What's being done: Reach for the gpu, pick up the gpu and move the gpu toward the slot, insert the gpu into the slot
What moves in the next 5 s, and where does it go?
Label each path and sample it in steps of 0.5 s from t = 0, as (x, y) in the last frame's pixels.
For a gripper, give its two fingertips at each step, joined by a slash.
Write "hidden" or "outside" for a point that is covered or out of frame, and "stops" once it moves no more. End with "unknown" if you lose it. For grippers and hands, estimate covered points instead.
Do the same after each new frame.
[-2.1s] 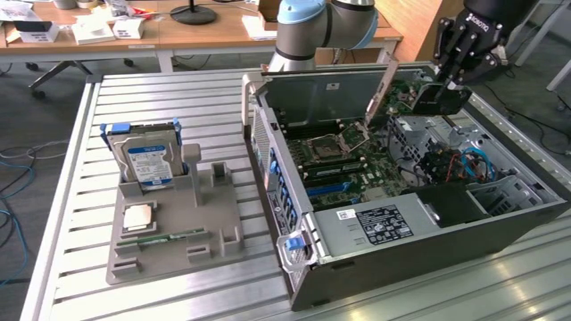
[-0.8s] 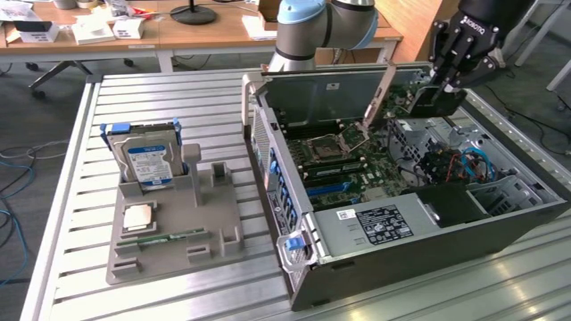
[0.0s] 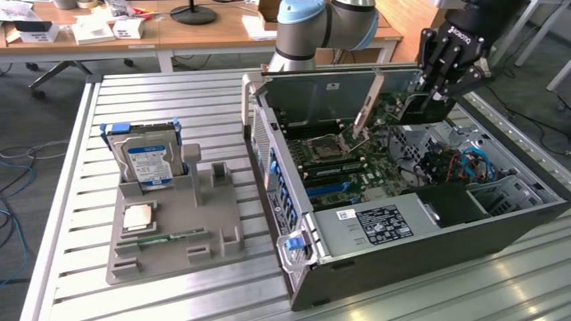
graphics card: (405, 104) (396, 110) (389, 115) (383, 119) (380, 122) (377, 125) (374, 128) (370, 131) (367, 135) (364, 139) (361, 143)
gripper: (421, 102)/(426, 108) (413, 107)/(418, 113) (405, 112)/(410, 119) (397, 117)/(402, 124) (391, 121)/(396, 128) (391, 122)/(396, 129) (389, 125)/(394, 131) (386, 127)/(390, 134) (383, 131)/(387, 138) (380, 135)/(384, 142) (377, 139)/(381, 146)

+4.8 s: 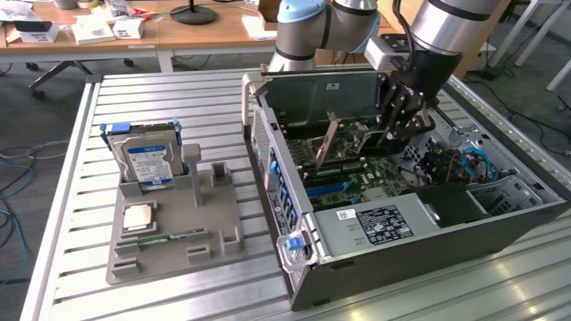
graphics card: (362, 141) (359, 145) (356, 149) (354, 152) (354, 152) (352, 154) (351, 156) (350, 157) (349, 159) stops
gripper: (378, 137)/(383, 144) (375, 141)/(380, 148) (373, 144)/(377, 151) (370, 148)/(374, 155) (370, 149)/(373, 156) (369, 150)/(372, 157) (367, 152)/(371, 159) (365, 155)/(369, 162) stops

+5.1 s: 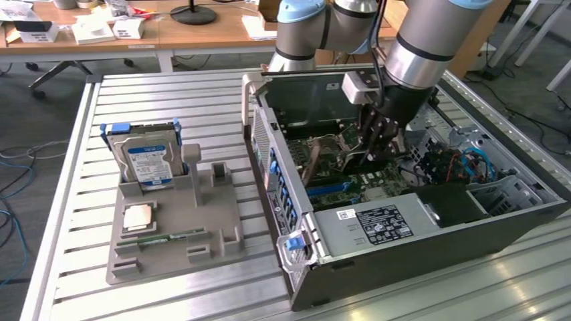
graphics card: (346, 161) (346, 161) (345, 162) (343, 163) (342, 163) (342, 164) (341, 166) (341, 167) (341, 168) (339, 170) (338, 172)
gripper: (361, 157)/(365, 164) (360, 158)/(364, 165) (360, 158)/(363, 165) (358, 159)/(362, 166) (356, 159)/(360, 166) (356, 161)/(359, 168) (355, 162)/(358, 169) (354, 163)/(357, 170) (353, 163)/(356, 170) (350, 164)/(354, 171) (348, 166)/(352, 173)

